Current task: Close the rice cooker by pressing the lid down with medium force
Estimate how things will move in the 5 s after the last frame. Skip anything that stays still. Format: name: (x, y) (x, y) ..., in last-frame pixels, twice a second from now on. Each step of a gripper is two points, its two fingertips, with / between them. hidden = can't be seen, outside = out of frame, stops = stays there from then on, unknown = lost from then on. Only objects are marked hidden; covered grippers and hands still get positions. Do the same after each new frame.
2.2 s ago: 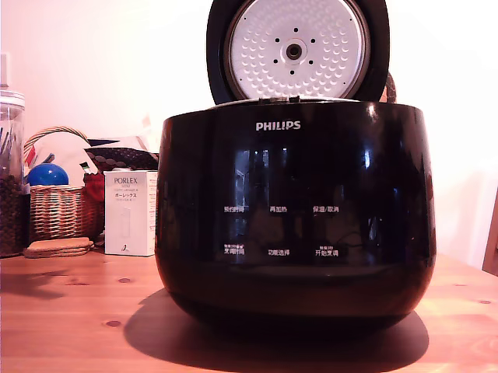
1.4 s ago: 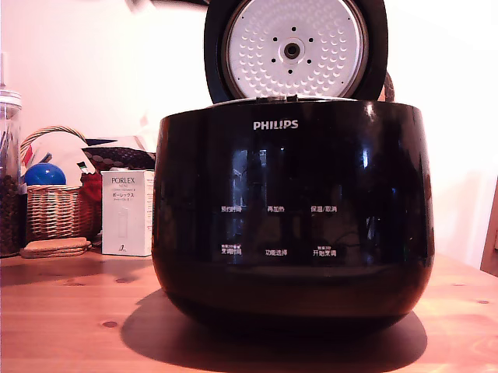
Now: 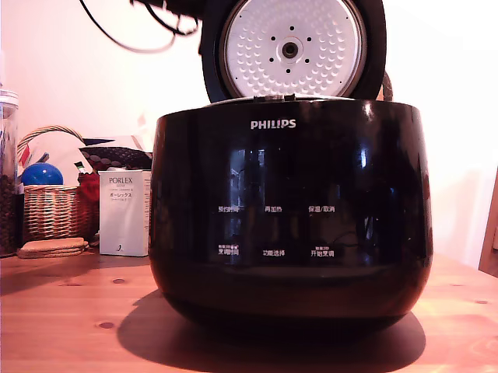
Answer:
black robot gripper: (286, 51)/(292, 42) (281, 48)/(288, 39) (277, 45)/(284, 36) (278, 38)/(285, 28) (279, 27)/(286, 19) (279, 19)/(286, 11) (275, 18)/(282, 10) (270, 18)/(277, 10) (266, 20)/(273, 12) (261, 26)/(269, 18) (257, 33)/(264, 25)

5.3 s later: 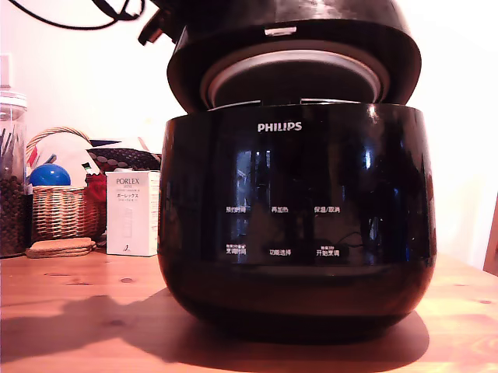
black rice cooker lid: (294, 54) (295, 67) (295, 74) (295, 76) stops
black robot gripper: (254, 37)/(261, 29) (252, 50)/(259, 44) (251, 62)/(259, 56) (259, 64)/(266, 59) (268, 63)/(275, 57) (280, 61)/(287, 55) (275, 59)/(282, 54) (250, 59)/(256, 53) (225, 58)/(230, 52) (138, 26)/(143, 22) (54, 38)/(58, 32)

